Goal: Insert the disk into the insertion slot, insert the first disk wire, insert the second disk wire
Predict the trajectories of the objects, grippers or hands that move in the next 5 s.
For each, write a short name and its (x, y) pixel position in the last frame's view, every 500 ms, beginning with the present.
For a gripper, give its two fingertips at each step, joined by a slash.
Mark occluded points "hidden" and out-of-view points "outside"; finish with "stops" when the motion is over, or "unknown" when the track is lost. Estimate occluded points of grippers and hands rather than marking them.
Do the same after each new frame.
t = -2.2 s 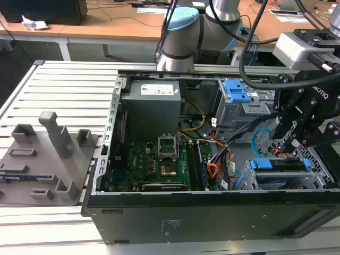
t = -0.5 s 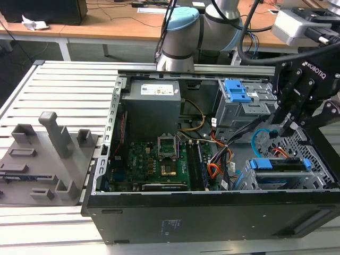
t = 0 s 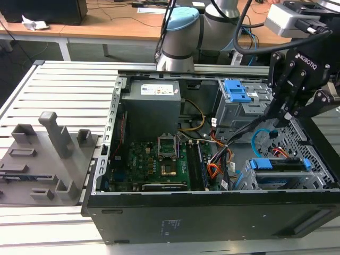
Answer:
gripper: (271, 114)/(279, 124) (271, 114)/(280, 123) (269, 115)/(279, 125) (269, 119)/(279, 129) (271, 121)/(280, 131) (269, 124)/(278, 133) (269, 125)/(278, 134) (268, 127)/(277, 137) (268, 127)/(277, 137) (271, 131)/(273, 133) (271, 131)/(273, 133)

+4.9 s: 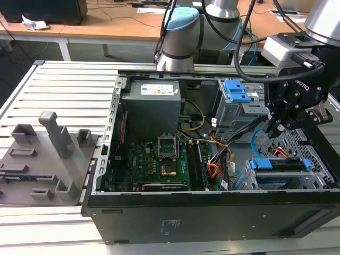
blue SATA cable with black connector: (260, 137) (262, 141) (264, 145) (265, 148) (265, 149) (266, 149) (266, 149) (267, 148) stops
gripper: (271, 131)/(273, 133) (275, 139)/(278, 142) (279, 147)/(282, 149) (280, 154)/(282, 157) (281, 156)/(283, 159) (281, 156)/(283, 158) (280, 156)/(282, 158) (280, 155)/(282, 158) stops

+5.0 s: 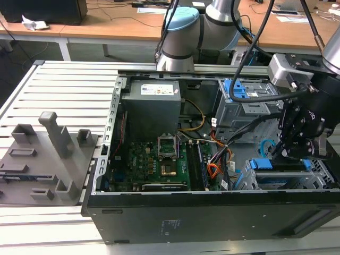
gripper: (279, 154)/(279, 156) (277, 151)/(278, 154) (282, 152)/(283, 155) (282, 152)/(283, 155) (282, 153)/(283, 156) (283, 153)/(284, 156) (282, 154)/(283, 157) (282, 155)/(283, 158) (280, 152)/(284, 161) (283, 149)/(287, 157) (286, 145)/(290, 154)

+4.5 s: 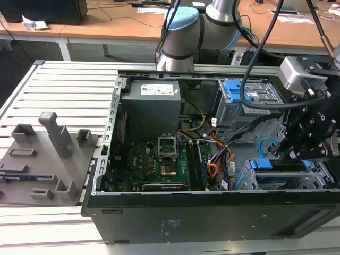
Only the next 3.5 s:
gripper: (283, 149)/(287, 157) (286, 145)/(290, 154) (293, 135)/(297, 145) (295, 133)/(299, 142) (296, 136)/(298, 138) (297, 137)/(297, 137) (297, 137)/(297, 138) (290, 138)/(290, 138)

